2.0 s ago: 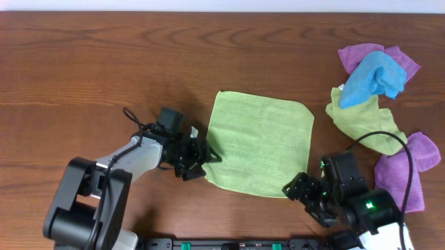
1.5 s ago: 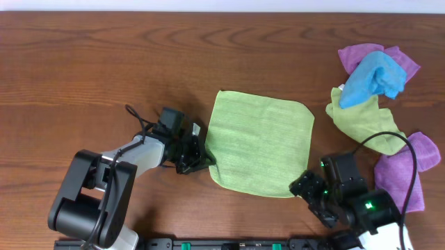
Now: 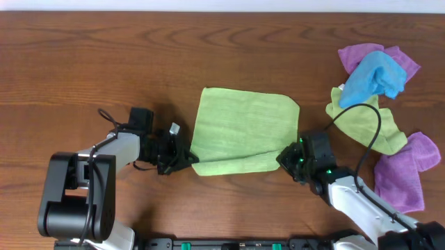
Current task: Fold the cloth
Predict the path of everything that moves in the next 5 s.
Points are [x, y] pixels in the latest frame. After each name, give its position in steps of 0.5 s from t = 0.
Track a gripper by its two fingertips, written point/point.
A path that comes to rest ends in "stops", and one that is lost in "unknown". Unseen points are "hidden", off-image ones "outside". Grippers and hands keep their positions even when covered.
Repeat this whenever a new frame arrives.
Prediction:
light green square cloth: [245, 131] [238, 138] [236, 128] [236, 121] stops
robot's left gripper: [198, 162]/[198, 162] [196, 171]/[197, 170] [194, 135]/[195, 134] [193, 112]/[194, 111] [194, 98]/[195, 98] [191, 103]/[199, 96] [191, 105]/[201, 95] [187, 105]/[198, 94] [189, 106]/[201, 95] [185, 102]/[196, 92] [186, 103]/[195, 91]
robot's right gripper: [280, 157]/[280, 157] [280, 177]/[280, 177] [283, 137]/[283, 137] [279, 107]/[279, 107] [280, 110]/[280, 110] [280, 118]/[289, 121] [276, 129]/[287, 132] [281, 113]/[286, 115] [275, 119]/[275, 119] stops

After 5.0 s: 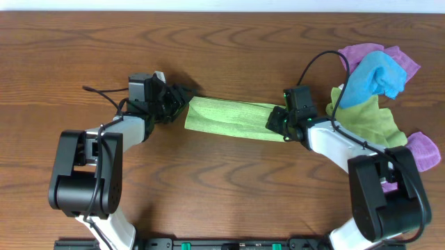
robot's left gripper: [186, 103]/[195, 91] [192, 104]/[202, 93] [198, 90]/[205, 80] [203, 83]/[206, 77] [197, 74]/[200, 68] [203, 90]/[204, 88] [207, 111]/[207, 110] [198, 114]/[199, 114] [198, 117]/[199, 117] [198, 124]/[199, 124] [200, 127]/[200, 127]
robot's right gripper: [274, 121]/[274, 121] [274, 121]/[274, 121] [274, 122]/[274, 122] [274, 122]/[274, 122] [275, 122]/[275, 122] [272, 121]/[275, 123] [259, 110]/[278, 120] [272, 115]/[298, 130] [275, 120]/[298, 134] [276, 120]/[295, 132] [275, 118]/[291, 127]

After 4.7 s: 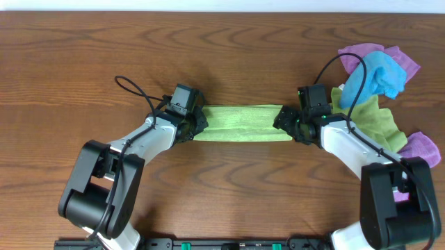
light green square cloth: [241, 123] [241, 124] [238, 124] [231, 123] [224, 123] [220, 123] [218, 124] [212, 125] stops
robot's left gripper: [199, 126]/[199, 126] [200, 127]/[200, 127] [200, 127]/[201, 127] [201, 127]/[202, 127] [204, 127]/[204, 127] [204, 129]/[204, 129] [185, 108]/[185, 108] [175, 101]/[175, 101] [157, 109]/[174, 95] [159, 129]/[182, 109] [165, 135]/[188, 115]
robot's right gripper: [276, 119]/[295, 130] [280, 123]/[280, 123] [281, 110]/[281, 110] [248, 100]/[248, 100] [219, 114]/[219, 114] [216, 114]/[216, 114] [212, 116]/[212, 116] [186, 124]/[196, 123] [194, 119]/[218, 117] [253, 145]/[283, 140] [278, 182]/[309, 176]

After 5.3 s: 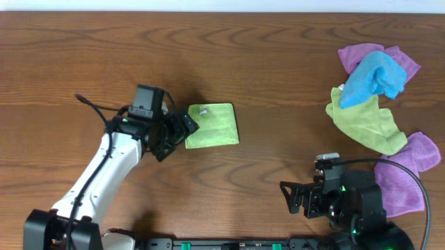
light green square cloth: [211, 126] [211, 126] [211, 126] [179, 69] [143, 22] [135, 26] [132, 38] [129, 48] [131, 55] stops
robot's left gripper: [176, 146]/[198, 127] [184, 158]/[204, 137] [192, 146]/[207, 126] [195, 81]/[195, 80] [136, 19]/[136, 18] [134, 23]/[134, 22] [133, 39]/[134, 38] [127, 57]/[140, 32] [113, 42]/[131, 15] [119, 54]/[141, 30] [100, 59]/[137, 44]

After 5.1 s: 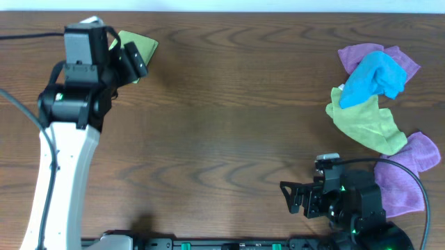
robot's left gripper: [98, 68]/[135, 55] [84, 115]/[126, 103] [89, 145]/[129, 135] [101, 172]/[137, 165] [108, 176]/[144, 173] [114, 179]/[149, 179] stops
robot's right gripper: [282, 184]/[313, 180] [282, 184]/[313, 180] [282, 184]/[313, 180] [282, 184]/[313, 180] [282, 184]/[313, 180] [282, 184]/[313, 180] [282, 184]/[313, 180] [282, 184]/[313, 180] [282, 184]/[313, 180] [289, 194]/[322, 192] [308, 170]/[343, 173]

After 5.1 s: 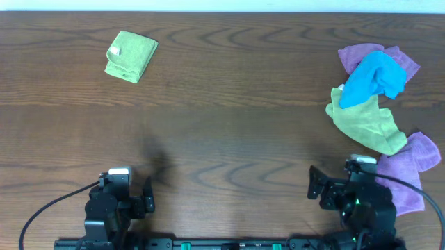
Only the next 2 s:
robot's right gripper: [313, 167]/[349, 172] [312, 173]/[349, 173] [319, 175]/[356, 178] stops

